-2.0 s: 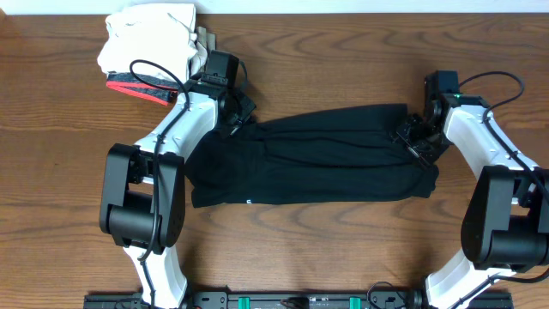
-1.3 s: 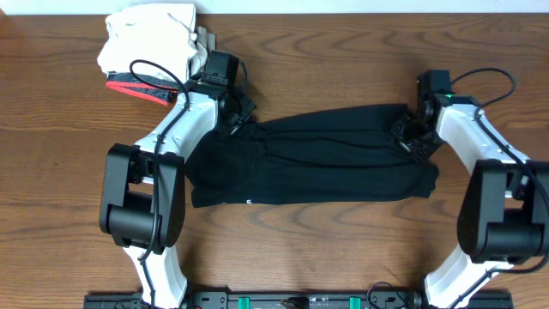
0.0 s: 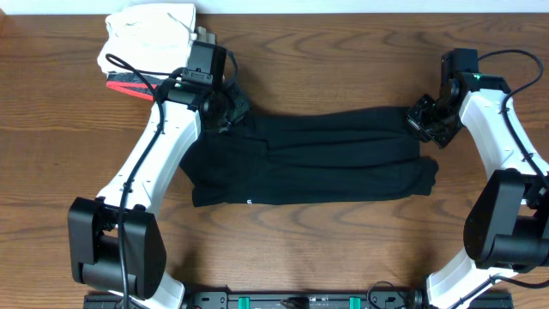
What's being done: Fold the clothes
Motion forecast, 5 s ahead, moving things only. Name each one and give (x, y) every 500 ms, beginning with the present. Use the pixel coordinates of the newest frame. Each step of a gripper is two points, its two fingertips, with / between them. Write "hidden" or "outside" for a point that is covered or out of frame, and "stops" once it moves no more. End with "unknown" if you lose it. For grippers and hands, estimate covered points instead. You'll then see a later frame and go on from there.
black shirt: (307, 158) (308, 162) (306, 166) (307, 167) (308, 167) (308, 167) (309, 167) (309, 167) (308, 167) (298, 170) (283, 175)
robot's left gripper: (249, 107)/(250, 107) (243, 121)/(244, 121) (238, 145)/(239, 144) (235, 156)/(236, 156) (227, 168)/(232, 166) (223, 170)/(233, 166) (224, 159)/(238, 153) (271, 163)/(273, 163) (284, 173)/(286, 173) (273, 180)/(277, 180) (246, 179)/(250, 178)
robot's right gripper: (412, 134)/(412, 134) (423, 148)/(423, 148) (431, 161)/(431, 161) (438, 176)/(438, 176) (444, 178)/(453, 183) (425, 166)/(438, 174) (402, 149)/(415, 155) (357, 152)/(361, 153) (359, 160)/(362, 161) (360, 183)/(363, 184) (373, 184)/(378, 186)

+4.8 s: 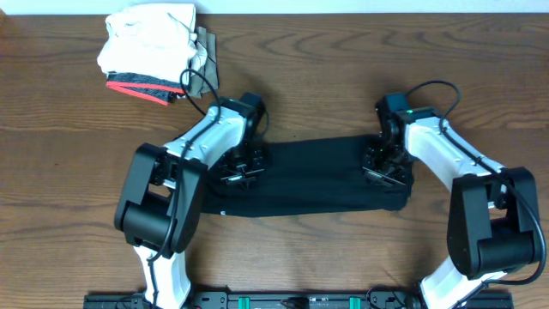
black shirt: (285, 175) (280, 175) (276, 175) (276, 175) (276, 175) (275, 175) (274, 174) (290, 175) (307, 176) (311, 177) (301, 178)
robot's left gripper: (254, 181)/(258, 180) (236, 176)/(239, 175) (222, 167)/(239, 162) (230, 166)/(267, 163) stops
robot's right gripper: (369, 181)/(374, 183) (382, 188)/(382, 188) (391, 143)/(433, 158) (381, 172)/(416, 185) (373, 185)/(406, 198) (361, 181)/(386, 193) (365, 194)/(369, 195) (399, 195)/(400, 196) (439, 186)/(439, 186) (404, 182)/(404, 182) (354, 188)/(393, 185)

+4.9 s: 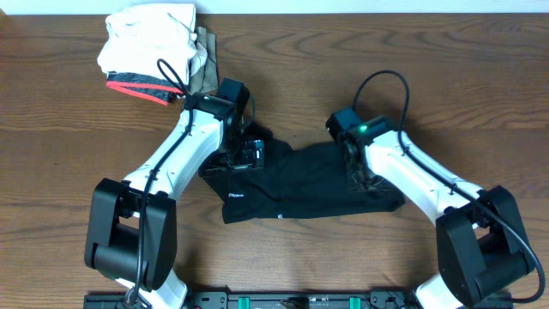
robot's right gripper: (364, 186)/(385, 185) (376, 170)/(420, 175) (391, 159)/(427, 176) (391, 166)/(397, 169) (388, 156)/(389, 156) (391, 154)/(392, 155) (376, 152)/(376, 152) (355, 153)/(357, 154) (395, 134)/(425, 149) (385, 144)/(407, 156) (380, 144)/(392, 150)

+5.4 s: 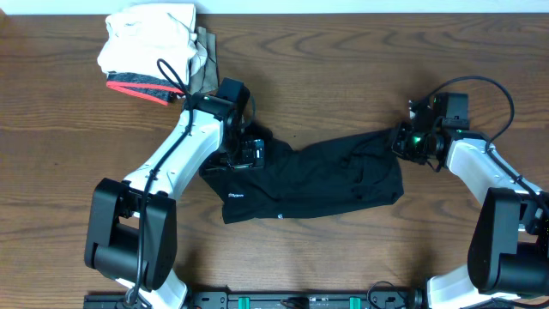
robot's right gripper: (381, 139)/(381, 139) (355, 134)/(355, 134) (344, 148)/(362, 156) (362, 166)/(388, 173) (351, 182)/(379, 180) (360, 187)/(360, 187) (371, 189)/(371, 189) (377, 198)/(377, 198) (361, 208)/(381, 206) (367, 174)/(376, 175) (368, 187)/(368, 187)

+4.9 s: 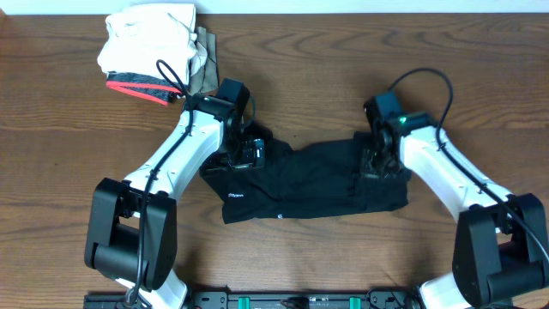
black shirt: (304, 177) (303, 177) (303, 177) (304, 177) (303, 177) (301, 178) (308, 180) (348, 182) (340, 184) (329, 185) (326, 186)
robot's right gripper: (374, 177)/(374, 177) (374, 197)/(374, 197) (393, 167)/(435, 180) (393, 170)/(428, 186) (375, 174)/(402, 187) (375, 186)/(386, 193) (393, 192)/(394, 193) (444, 191)/(445, 192) (413, 192)/(414, 193) (385, 196)/(386, 196) (359, 202)/(375, 201)

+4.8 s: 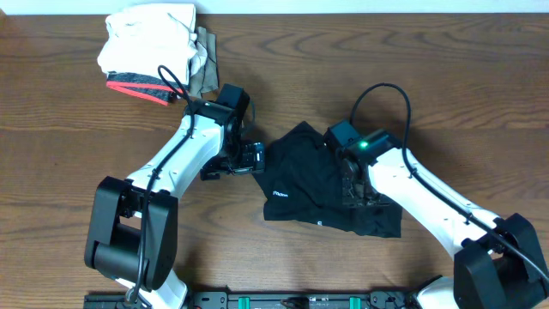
robot's right gripper: (360, 200)/(377, 199) (358, 179)/(392, 182) (396, 196)/(396, 196) (351, 216)/(355, 217) (353, 206)/(355, 206) (361, 165)/(367, 167) (353, 170)/(353, 170) (361, 171)/(367, 173) (351, 199)/(357, 200) (347, 226)/(347, 226) (354, 184)/(400, 194)

